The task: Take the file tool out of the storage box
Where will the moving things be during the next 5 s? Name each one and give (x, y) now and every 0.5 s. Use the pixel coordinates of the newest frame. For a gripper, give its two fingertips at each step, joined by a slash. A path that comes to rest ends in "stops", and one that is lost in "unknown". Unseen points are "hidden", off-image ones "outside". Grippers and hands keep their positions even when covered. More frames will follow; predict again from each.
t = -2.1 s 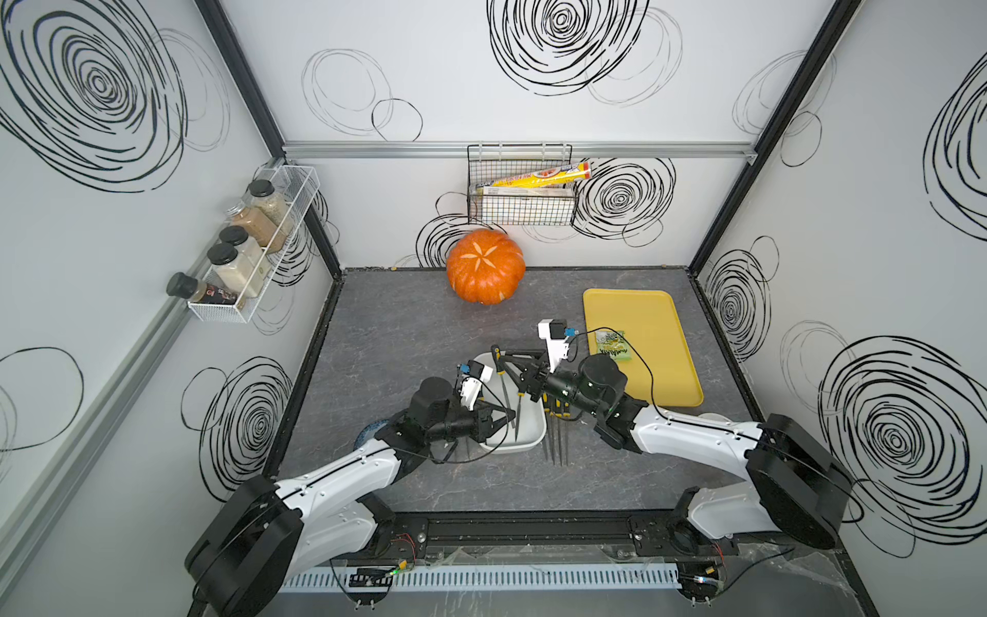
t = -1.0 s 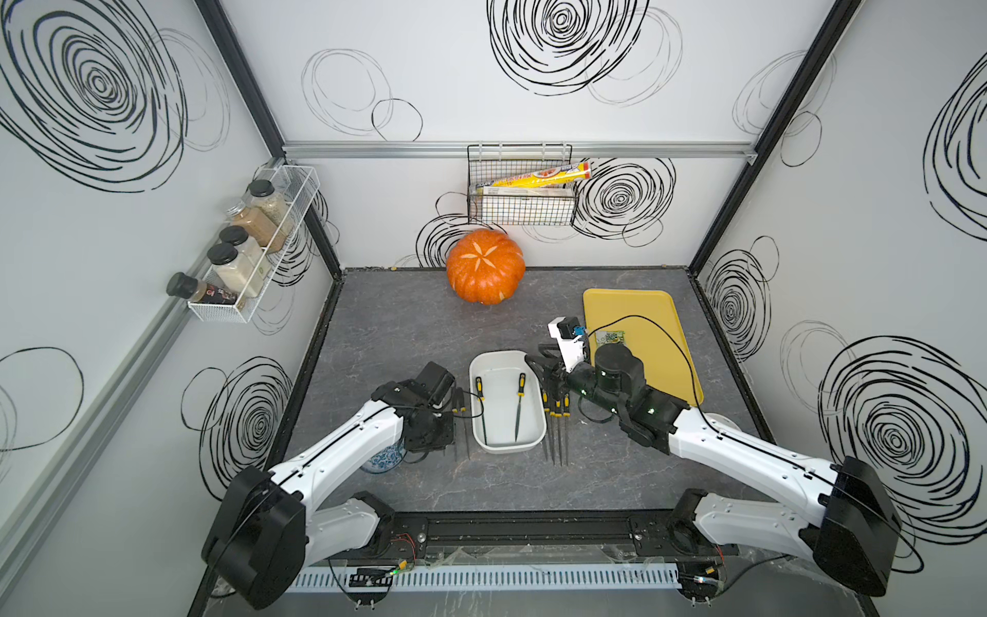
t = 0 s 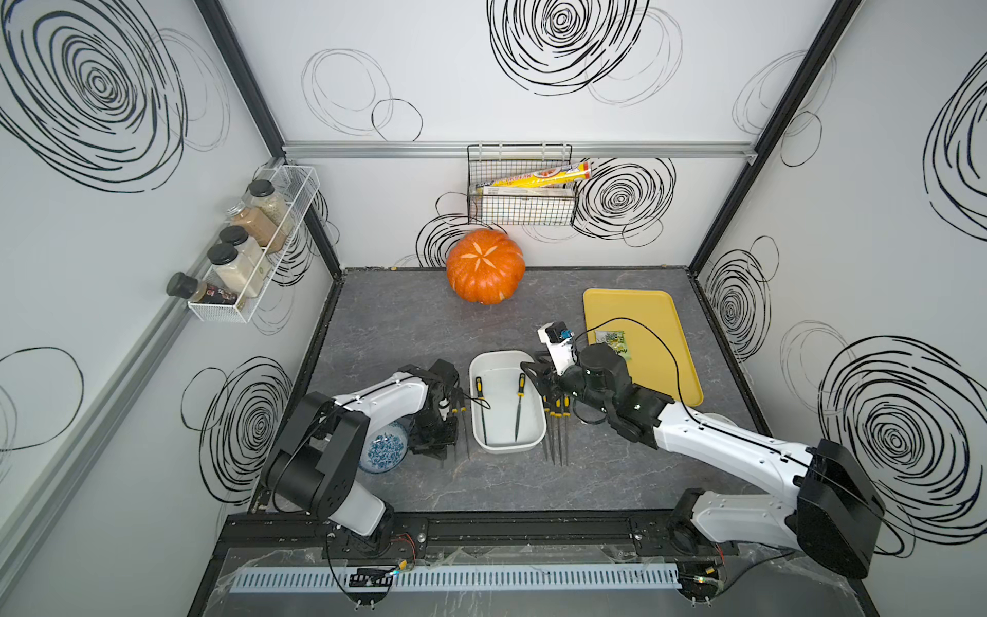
metal file with black and yellow handle: (481, 409) (481, 409) (481, 409) (481, 409) (481, 409) (487, 405) (502, 397) (503, 388) (503, 379) (499, 385) (498, 387)
robot's left gripper: (444, 456)/(446, 456) (445, 455)/(448, 455) (441, 441)/(456, 439) (449, 397)/(469, 393) (448, 386)/(463, 382) (450, 382)/(465, 379) (456, 385)/(469, 382) (465, 388)/(475, 387) (486, 403)/(498, 405) (499, 405)/(506, 407) (508, 408)/(509, 408)
robot's right gripper: (522, 364)/(535, 354) (519, 367)/(532, 358) (513, 369)/(526, 359) (486, 380)/(495, 374) (477, 390)/(486, 383) (483, 385)/(492, 380) (489, 381)/(493, 379) (489, 373)/(493, 371) (488, 354)/(490, 352) stops

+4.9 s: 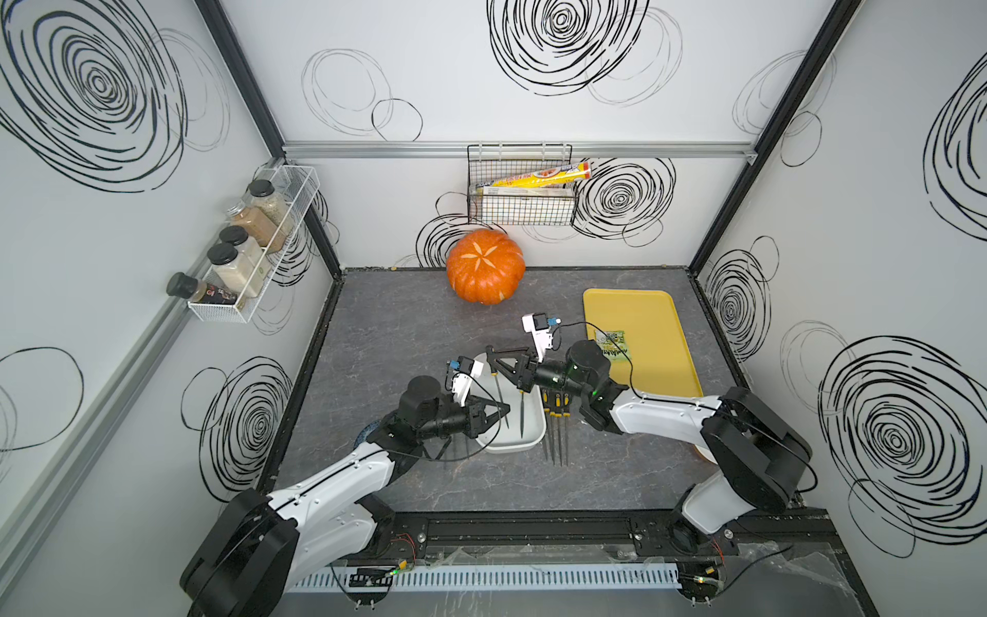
metal file with black and yellow handle: (498, 387) (498, 387) (464, 389) (445, 418) (433, 436) stops
robot's left gripper: (507, 407)/(508, 408) (506, 408)/(507, 409) (472, 409)/(474, 409) (432, 451)/(435, 451) (431, 458)/(434, 458) (435, 459)/(437, 459) (435, 457)/(444, 457) (448, 408)/(468, 405) (462, 397)/(480, 394) stops
robot's right gripper: (488, 358)/(489, 356) (490, 361)/(494, 357) (516, 350)/(525, 343) (522, 368)/(532, 361) (522, 369)/(533, 362) (519, 377)/(530, 370) (516, 380)/(526, 374) (504, 374)/(515, 369) (510, 383)/(525, 376) (512, 389)/(528, 381) (499, 391)/(513, 385)

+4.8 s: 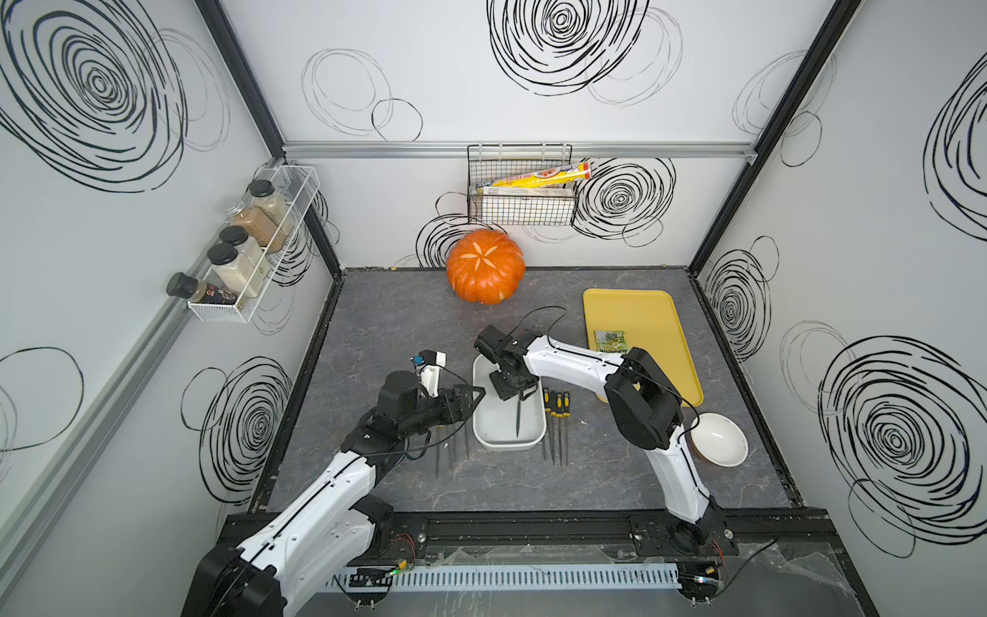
metal file with black and yellow handle: (520, 404) (518, 404) (517, 404) (514, 401) (505, 385) (490, 378) (493, 382) (488, 383) (462, 389) (435, 420) (423, 443)
robot's left gripper: (465, 394)/(484, 392) (466, 394)/(485, 392) (467, 394)/(486, 393) (468, 396)/(487, 394) (476, 395)/(491, 399) (495, 407)/(504, 412) (499, 407)/(503, 410) (501, 410)/(502, 411) (473, 409)/(475, 409) (431, 458)/(433, 457) (425, 469)/(427, 469)
robot's right gripper: (505, 391)/(519, 385) (499, 384)/(513, 377) (502, 386)/(515, 379) (502, 387)/(507, 385) (490, 355)/(494, 353) (483, 359)/(485, 357) (486, 359)/(488, 358) (486, 365)/(491, 362) (523, 354)/(534, 347) (528, 379)/(539, 372) (530, 379)/(541, 371)

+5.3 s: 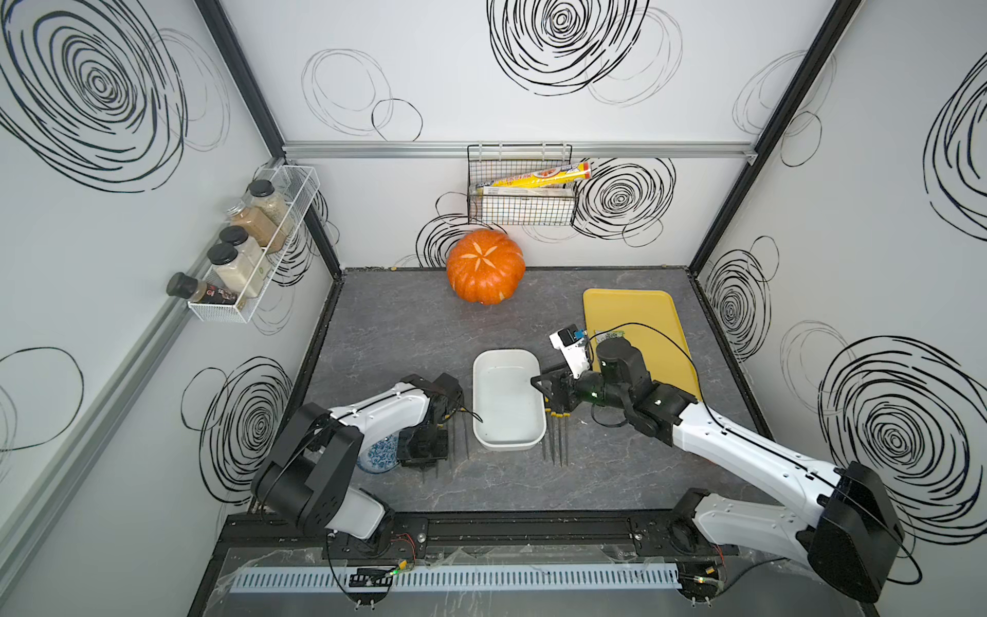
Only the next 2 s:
robot's left gripper: (423, 469)/(429, 468) (422, 440)/(449, 436) (405, 360)/(443, 355) (372, 367)/(411, 361) (373, 349)/(410, 344)
robot's right gripper: (531, 381)/(542, 373) (534, 380)/(547, 371) (583, 352)/(624, 341) (639, 357)/(680, 361) (649, 349)/(690, 358)

